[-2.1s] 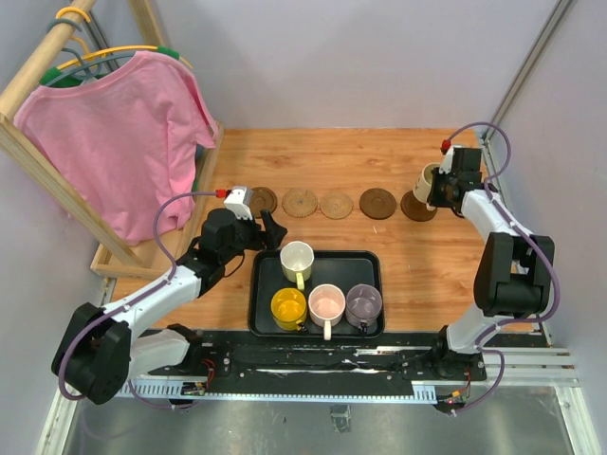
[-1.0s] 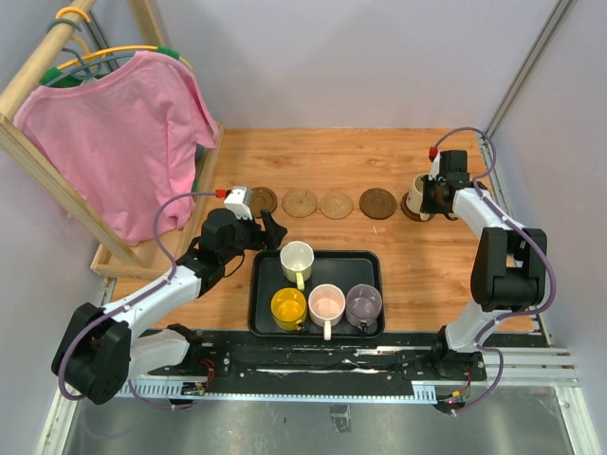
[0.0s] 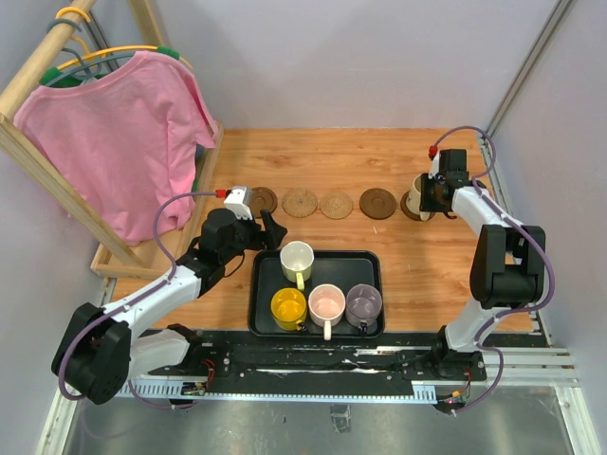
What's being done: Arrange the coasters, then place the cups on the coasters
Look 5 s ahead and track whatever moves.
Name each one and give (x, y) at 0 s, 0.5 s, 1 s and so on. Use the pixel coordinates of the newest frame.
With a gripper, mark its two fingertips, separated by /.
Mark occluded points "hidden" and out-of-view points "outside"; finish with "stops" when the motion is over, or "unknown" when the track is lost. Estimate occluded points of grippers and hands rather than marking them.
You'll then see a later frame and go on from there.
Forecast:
purple mug: (363, 305) (363, 305) (363, 305) (363, 305) (363, 305) (363, 305) (363, 302) (363, 299) (363, 291) (362, 282) (363, 273)
robot's right gripper: (420, 208)/(428, 208) (416, 205)/(433, 206) (408, 199)/(436, 200) (369, 243)/(398, 237) (368, 297)/(399, 286) (363, 317)/(392, 303) (358, 325)/(387, 310) (364, 324)/(386, 312) (366, 314)/(381, 306) (369, 305)/(376, 302) (371, 300)/(375, 297)

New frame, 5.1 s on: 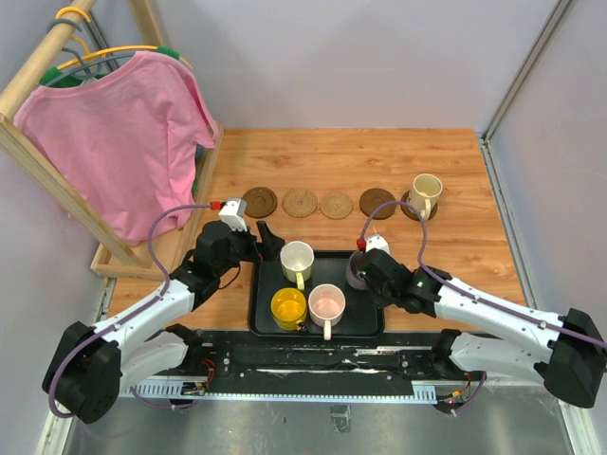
purple mug: (363, 271) (365, 232) (382, 192) (385, 189) (382, 190) stops
robot's right gripper: (372, 294)/(377, 292) (370, 255)/(374, 253) (385, 215)/(389, 215) (381, 211)/(386, 210) (379, 212)/(384, 212) (379, 212)/(383, 212) (379, 215)/(383, 215) (374, 216)/(389, 216) (374, 217)/(394, 218) (349, 244)/(382, 237) (336, 300)/(366, 284)

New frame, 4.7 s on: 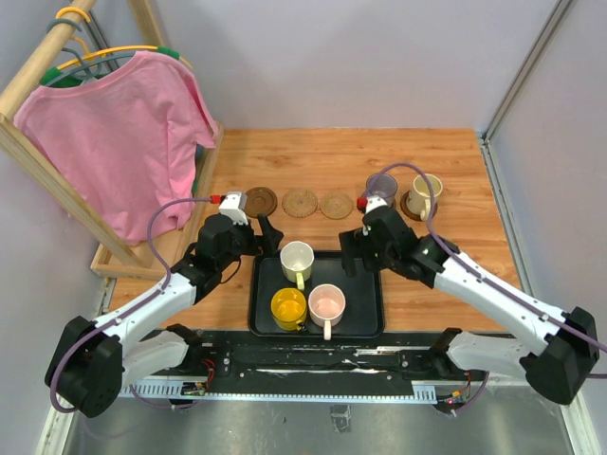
pink mug: (326, 307) (326, 307) (327, 307) (328, 306) (331, 305) (331, 305) (330, 303) (330, 297) (336, 266) (341, 212) (335, 196)
robot's left gripper: (255, 231)/(282, 233) (254, 236)/(281, 235) (252, 241)/(279, 240) (252, 243)/(279, 242) (253, 244)/(280, 243) (253, 246)/(279, 245) (252, 247)/(279, 246) (252, 248)/(278, 247) (250, 238)/(276, 240) stops
robot's right gripper: (344, 264)/(376, 254) (331, 309)/(359, 291) (320, 320)/(349, 299) (330, 323)/(360, 305) (341, 324)/(372, 307) (334, 327)/(355, 314) (340, 324)/(345, 322) (346, 322)/(350, 319) (347, 286)/(352, 284) (349, 235)/(353, 234) (338, 212)/(342, 211)

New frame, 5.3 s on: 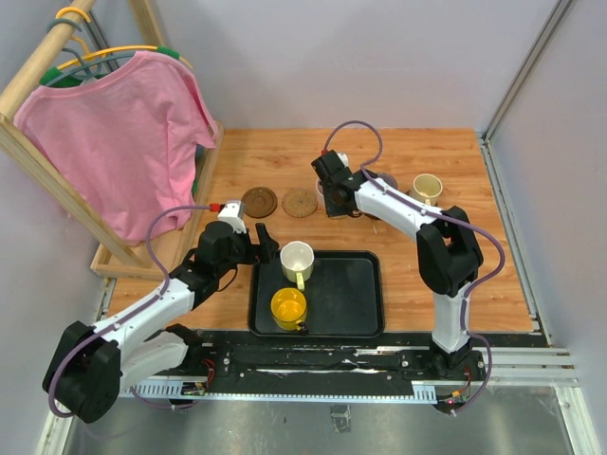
robot's left gripper: (250, 242)/(278, 243) (250, 243)/(278, 245) (251, 244)/(278, 245) (251, 244)/(279, 245) (251, 244)/(279, 245) (253, 239)/(280, 242) (275, 254)/(300, 265) (282, 268)/(308, 279) (278, 266)/(305, 273) (277, 267)/(305, 274) (275, 268)/(299, 275)
robot's right gripper: (335, 213)/(339, 212) (341, 210)/(345, 210) (339, 213)/(343, 213) (338, 216)/(342, 215) (334, 215)/(351, 214) (331, 215)/(361, 213) (334, 212)/(367, 209) (342, 214)/(376, 211) stops

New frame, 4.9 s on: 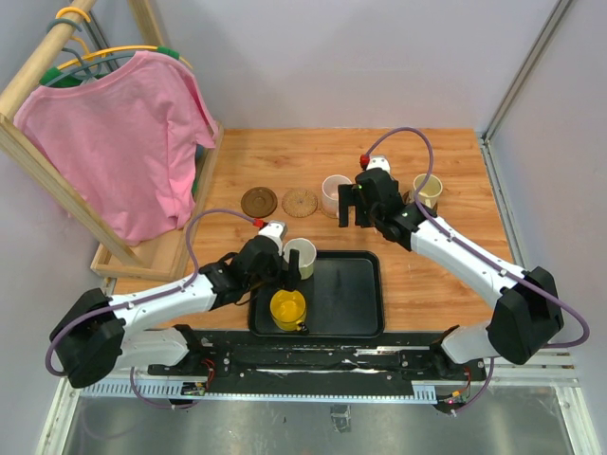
pale green mug: (300, 260) (299, 259) (298, 253) (302, 228) (296, 196) (295, 186) (297, 187) stops
robot's left gripper: (274, 268)/(300, 275) (278, 270)/(298, 278) (290, 272)/(294, 273) (293, 257)/(298, 259) (288, 211)/(292, 212) (288, 203)/(293, 203) (291, 202)/(296, 202) (293, 205)/(298, 206) stops
robot's right gripper: (342, 214)/(376, 211) (342, 218)/(376, 214) (342, 220)/(375, 217) (347, 226)/(381, 223) (356, 224)/(391, 221) (357, 224)/(391, 221) (356, 227)/(390, 223) stops

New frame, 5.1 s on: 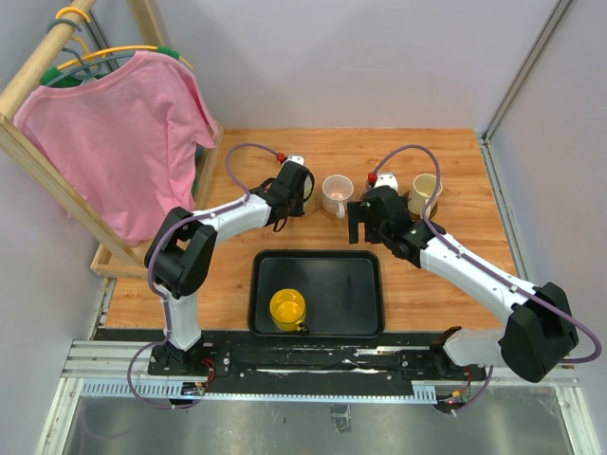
yellow mug: (288, 310) (288, 310) (288, 310) (288, 310) (288, 310) (288, 310) (288, 310) (288, 310) (288, 310) (290, 298) (291, 284)
robot's left gripper: (291, 206)/(298, 207) (288, 203)/(306, 204) (288, 206)/(308, 207) (290, 210)/(310, 210) (291, 211)/(311, 211) (282, 209)/(311, 209) (263, 218)/(294, 219) (267, 267)/(294, 272) (270, 299)/(284, 302) (274, 287)/(276, 288) (282, 248)/(298, 256)

